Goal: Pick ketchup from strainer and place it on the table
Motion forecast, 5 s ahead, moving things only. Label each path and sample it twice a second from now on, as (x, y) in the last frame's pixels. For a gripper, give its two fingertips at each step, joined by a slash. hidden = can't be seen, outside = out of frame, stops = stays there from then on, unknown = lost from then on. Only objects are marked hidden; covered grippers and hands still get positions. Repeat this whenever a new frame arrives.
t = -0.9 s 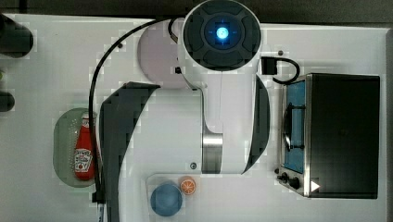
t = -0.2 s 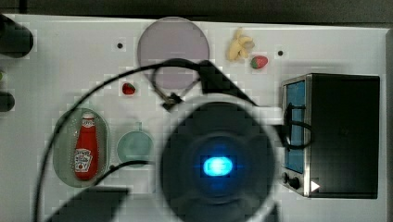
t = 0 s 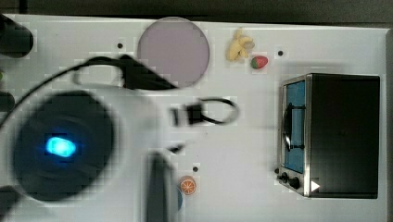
red ketchup bottle: hidden (86, 148) (86, 148) (86, 148) (86, 147) (86, 147) (84, 151) (54, 145) (60, 130) (94, 108) hidden
gripper: (172, 132)/(133, 107) (77, 140)/(38, 134) (52, 165)/(16, 166) (76, 165)/(47, 165) (89, 158)/(63, 157) (94, 161)/(69, 159) (90, 165)/(72, 163) (56, 164)/(35, 159) (40, 163)/(14, 159) (93, 124)/(70, 115) (174, 102)/(154, 87)

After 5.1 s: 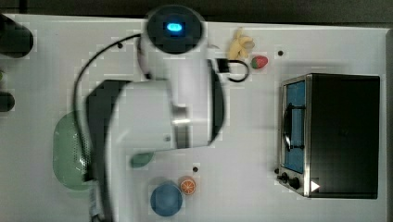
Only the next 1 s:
gripper: (189, 105)/(169, 91) (221, 112)/(202, 98) (222, 128)/(206, 115)

